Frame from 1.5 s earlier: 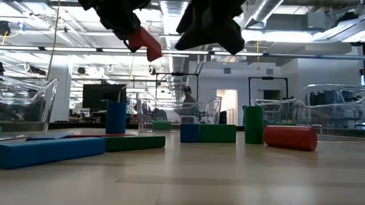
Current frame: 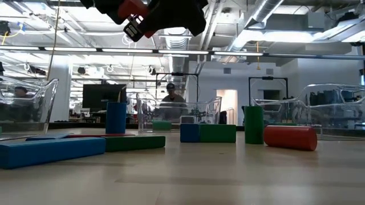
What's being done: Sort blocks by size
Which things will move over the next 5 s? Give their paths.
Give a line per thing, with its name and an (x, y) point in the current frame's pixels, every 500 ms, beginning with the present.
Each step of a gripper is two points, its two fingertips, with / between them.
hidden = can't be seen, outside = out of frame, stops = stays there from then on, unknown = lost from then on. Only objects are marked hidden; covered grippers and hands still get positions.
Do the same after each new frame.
red arch block: (137, 15) (149, 28) (161, 40) (191, 52) (239, 55) (262, 57) (271, 75) (282, 94) (293, 113) (297, 121) (297, 121)
robot's left gripper: (126, 5)/(124, 3) (127, 6)/(123, 2) (129, 11)/(120, 1) (129, 35)/(123, 29) (116, 61)/(108, 56) (113, 62)/(103, 56) (111, 45)/(98, 38) (113, 40)/(100, 32) (113, 40)/(100, 32) (108, 47)/(95, 39) (105, 50)/(92, 43)
robot's right gripper: (142, 30)/(145, 18) (142, 29)/(145, 20) (148, 34)/(151, 25) (194, 67)/(195, 58) (244, 62)/(247, 55) (262, 56)/(267, 51) (272, 79)/(276, 75) (290, 107)/(296, 107) (296, 118)/(304, 117) (294, 117)/(302, 116) (285, 104)/(293, 103)

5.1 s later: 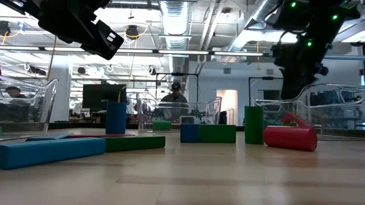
flat red rectangular block: (100, 137) (100, 137) (100, 137) (100, 137) (100, 137) (102, 137) (105, 137) (108, 136) (110, 136) (116, 125) (143, 68)
blue cylinder: (116, 120) (116, 120) (116, 120) (116, 120) (116, 120) (119, 120) (128, 120) (137, 120) (141, 120) stops
robot's left gripper: (105, 50)/(92, 43) (101, 47)/(86, 39) (95, 40)/(78, 31) (105, 73)/(81, 64) (116, 123)/(94, 122) (112, 132)/(93, 130) (116, 141)/(100, 144) (119, 140)/(111, 142) (119, 140)/(110, 142) (127, 131)/(118, 133) (155, 67)/(149, 66)
robot's right gripper: (282, 100)/(290, 99) (258, 74)/(263, 77) (245, 54)/(247, 60) (241, 58)/(242, 64) (239, 51)/(240, 58) (239, 51)/(240, 58) (239, 51)/(240, 58) (239, 51)/(240, 58) (239, 51)/(240, 58) (237, 42)/(237, 51) (229, 11)/(227, 22)

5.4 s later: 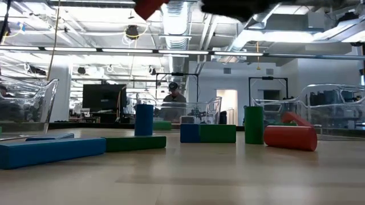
flat red rectangular block: (152, 4) (133, 2) (120, 1) (115, 1) (110, 1) (111, 1) (120, 3) (122, 3) (120, 2) (121, 2) (121, 6)
robot's left gripper: (165, 1)/outside outside outside outside outside outside outside (121, 7)/(111, 3) (130, 6)/(122, 3) (129, 5)/(126, 4) (127, 7)/(124, 6)
robot's right gripper: outside/(201, 10) outside outside outside outside outside outside outside outside outside outside

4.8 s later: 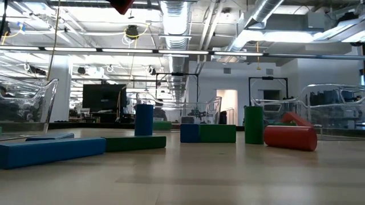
flat red rectangular block: (122, 3) (119, 10) (96, 23) (59, 39) (6, 36) (1, 71) (1, 94) (1, 117) (2, 131) stops
robot's left gripper: (128, 6)/(125, 5) (120, 17)/(117, 16) (104, 30)/(100, 30) (50, 46)/(45, 45) outside outside outside outside outside (41, 21)/(17, 12) (79, 0)/outside
robot's right gripper: outside outside outside (147, 11)/(153, 13) (153, 21)/(158, 23) (156, 26)/(161, 27) (157, 27)/(161, 29) (157, 27)/(162, 29) (160, 31)/(164, 32) (164, 38)/(167, 38) (181, 53)/(181, 51)

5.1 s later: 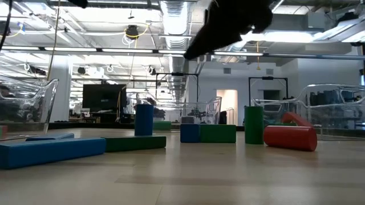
blue cylinder: (144, 121) (144, 121) (144, 121) (144, 121) (144, 121) (144, 121) (144, 121) (144, 121) (143, 121) (143, 121) (149, 111)
robot's left gripper: (85, 4)/outside (105, 29)/(91, 25) (119, 48)/(107, 46) (119, 42)/(104, 35) (152, 59)/(140, 56) (173, 82)/(165, 82) (133, 93)/(117, 89) (149, 93)/(141, 96) (151, 106)/(144, 109) (150, 115)/(144, 117) (151, 113)/(146, 115)
robot's right gripper: (186, 57)/(186, 55) (222, 32)/(221, 31) (238, 39)/(237, 39) (239, 41)/(237, 42) (244, 41)/(241, 42) (258, 42)/(254, 43) (269, 40)/(263, 42) (265, 40)/(261, 41) (263, 38)/(259, 40) (260, 39)/(256, 40) (258, 36)/(255, 39)

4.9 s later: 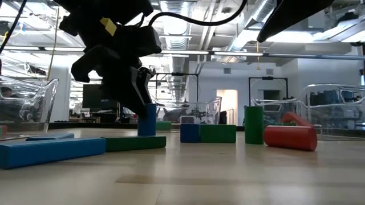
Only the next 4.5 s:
blue cylinder: (147, 120) (156, 72) (156, 6) (156, 5) (156, 4) (156, 5) (156, 6) (158, 12) (165, 36) (178, 69)
robot's left gripper: (151, 114)/(146, 116) (159, 68)/(155, 67) (155, 1)/outside outside outside outside outside (155, 2)/outside (146, 5)/outside (139, 36)/(131, 31)
robot's right gripper: (259, 38)/(256, 40) (243, 36)/(243, 38) (193, 46)/(198, 43) (169, 22)/(177, 23) (157, 13)/(168, 16) (153, 8)/(163, 14) (152, 11)/(159, 15) (154, 18)/(161, 21) (163, 44)/(170, 43) (176, 75)/(182, 74)

